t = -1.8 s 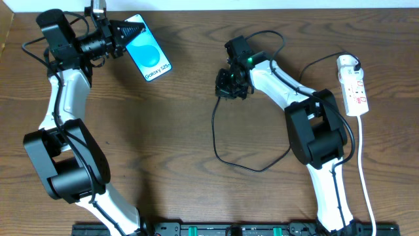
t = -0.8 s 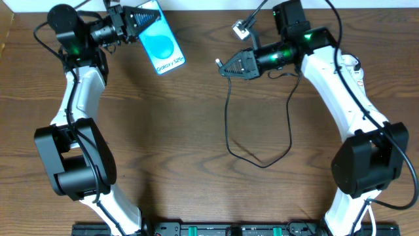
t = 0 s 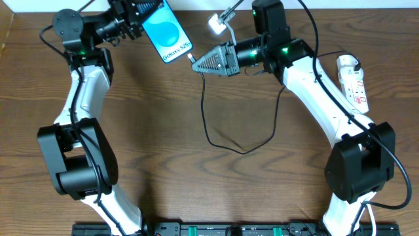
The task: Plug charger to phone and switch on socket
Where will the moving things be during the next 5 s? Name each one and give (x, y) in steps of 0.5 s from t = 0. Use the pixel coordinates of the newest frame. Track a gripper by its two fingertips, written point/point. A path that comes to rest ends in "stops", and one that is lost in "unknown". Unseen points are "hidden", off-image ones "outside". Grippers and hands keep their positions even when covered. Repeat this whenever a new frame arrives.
Galaxy phone with blue screen: (164, 27) (158, 23) (158, 24) (160, 24) (162, 25) (154, 24) (158, 24) stops
left gripper: (161, 0)/(161, 6) (151, 0)/(152, 3) (151, 0)/(152, 3) (154, 0)/(155, 3) (157, 0)/(158, 3) (146, 0)/(147, 3) (152, 0)/(153, 4) stops
right gripper: (192, 66)/(194, 69) (181, 63)/(183, 66) stops

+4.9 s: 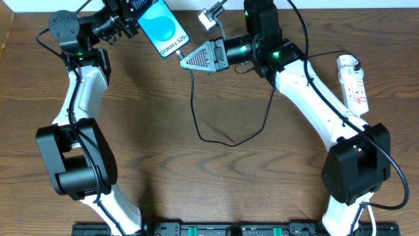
Galaxy phone with blue screen: (159, 24) (160, 24) (160, 25) (161, 25) (165, 24) (167, 26) (170, 30) (170, 35) (175, 54) (190, 82) (193, 97)
black charger cable: (256, 99) (256, 99) (256, 99) (256, 99) (255, 100) (255, 100) (254, 101) (253, 103) (255, 111) (263, 124) (268, 131)
left gripper: (154, 0)/(155, 3) (155, 0)/(156, 4) (156, 0)/(157, 4) (158, 0)/(159, 4) (165, 0)/(165, 3) (167, 1)/(167, 5) (173, 3)/(172, 9) (176, 9)/(175, 15) (184, 31)/(183, 37) (198, 63)/(197, 67) (201, 80)/(199, 84)
right gripper: (180, 62)/(182, 66) (180, 63)/(182, 66) (180, 63)/(182, 66) (179, 63)/(181, 66) (179, 64)/(181, 67) (179, 61)/(181, 65) (179, 60)/(182, 65) (188, 54)/(191, 59) (211, 53)/(213, 56) (228, 67)/(229, 70) (235, 73)/(236, 77)

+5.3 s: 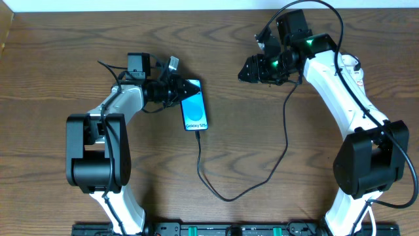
Galaxy phone with blue screen: (193, 105) (193, 111) (193, 116) (194, 117) (194, 117) (193, 117) (190, 116) (187, 117) (186, 117) stops
left gripper: (200, 88)/(198, 92) (199, 95)/(197, 98) (199, 102)/(196, 104) (199, 102)/(197, 105) (201, 101)/(195, 104) (203, 99)/(192, 103) (200, 98)/(183, 103) (191, 99)/(174, 105) (182, 97)/(168, 105) (169, 84)/(162, 96) (157, 70)/(156, 88)
right gripper: (238, 75)/(240, 79) (238, 76)/(240, 79) (238, 77)/(240, 80) (238, 77)/(240, 80) (239, 77)/(241, 80) (239, 77)/(241, 80) (240, 77)/(241, 80) (240, 77)/(241, 80) (246, 76)/(247, 80) (275, 70)/(277, 74) (304, 64)/(306, 68)

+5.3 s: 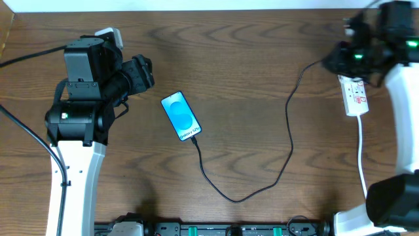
right gripper: (322, 61)/(324, 65) (364, 71)/(366, 75) (383, 79)/(385, 82) (371, 80)/(373, 83) (366, 79)/(367, 81) (363, 79)/(364, 81) (361, 79)/(363, 81) (359, 81)/(361, 83) (359, 81)/(360, 83) (358, 82)/(359, 84) (364, 86)/(366, 88)

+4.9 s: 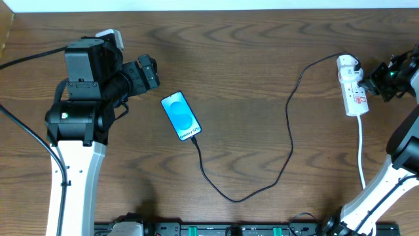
right gripper: (357, 83)/(359, 85) (349, 86)/(352, 93) (311, 82)/(317, 97) (282, 78)/(289, 100) (283, 74)/(290, 97) (289, 64)/(294, 88) (301, 58)/(310, 78) (304, 109)/(347, 103) (301, 127)/(341, 122) (298, 133)/(338, 128) (298, 134)/(337, 128)

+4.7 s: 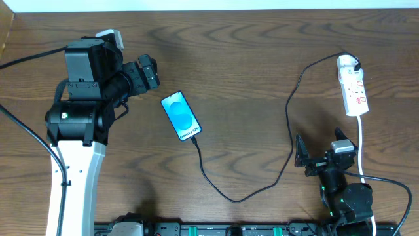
left gripper: (155, 62)/(158, 83) (155, 62)/(158, 83) (149, 64)/(155, 84) (123, 78)/(142, 90) (102, 100)/(140, 95) (110, 120)/(149, 117) (117, 128)/(155, 128) stops

